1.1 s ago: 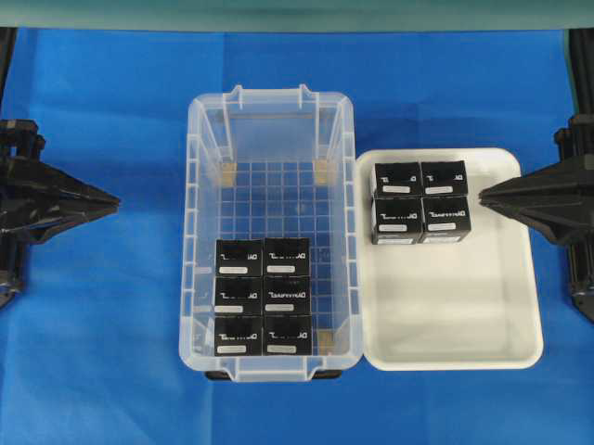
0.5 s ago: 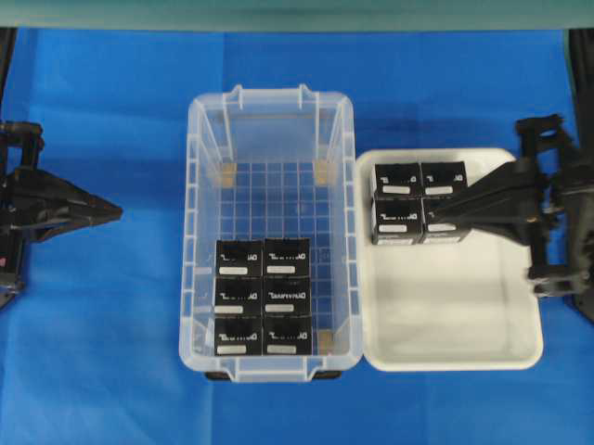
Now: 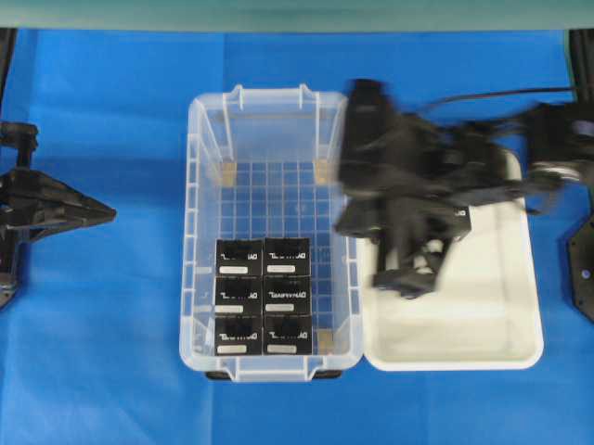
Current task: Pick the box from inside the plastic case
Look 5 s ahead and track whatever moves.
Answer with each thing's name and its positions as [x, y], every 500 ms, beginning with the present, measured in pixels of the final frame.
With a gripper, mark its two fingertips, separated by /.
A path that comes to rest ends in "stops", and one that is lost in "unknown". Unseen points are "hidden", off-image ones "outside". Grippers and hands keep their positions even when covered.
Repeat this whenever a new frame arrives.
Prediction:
black box: [286, 257] [286, 257] [286, 257] [286, 257] [286, 257] [287, 253] [299, 237] [324, 212] [350, 188] [426, 206] [431, 256]
black box: [239, 259] [239, 259] [239, 259] [239, 259] [239, 259] [239, 259] [241, 257] [246, 254] [252, 250] stops
robot's left gripper: [96, 201]/[96, 201] [94, 204]/[94, 204] [94, 203]/[94, 204] [95, 200]/[95, 200] [95, 200]/[95, 200] [95, 196]/[95, 196] [95, 195]/[95, 195] [95, 195]/[95, 195] [93, 191]/[93, 191] stops
robot's right gripper: [336, 233]/[336, 233] [292, 245]/[291, 238] [282, 268]/[275, 203] [282, 279]/[275, 218] [281, 285]/[274, 225] [281, 287]/[275, 227] [285, 274]/[281, 220] [260, 244]/[257, 205] [288, 187]/[285, 140] [435, 231]/[431, 182] [427, 282]/[421, 240]

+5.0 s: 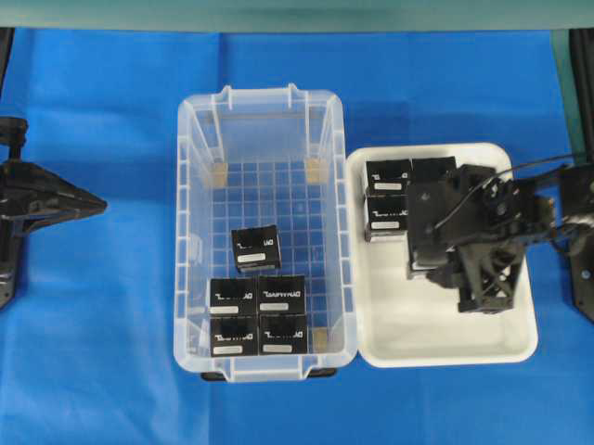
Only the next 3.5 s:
black box: [432, 256] [402, 268] [393, 267] stops
robot's right gripper: [427, 282]/[422, 240] [393, 295]/[388, 255] [388, 290]/[385, 252] [385, 285]/[385, 243] [372, 285]/[371, 223] [391, 248]/[391, 175] [451, 225]/[450, 142] [538, 213]/[535, 123]

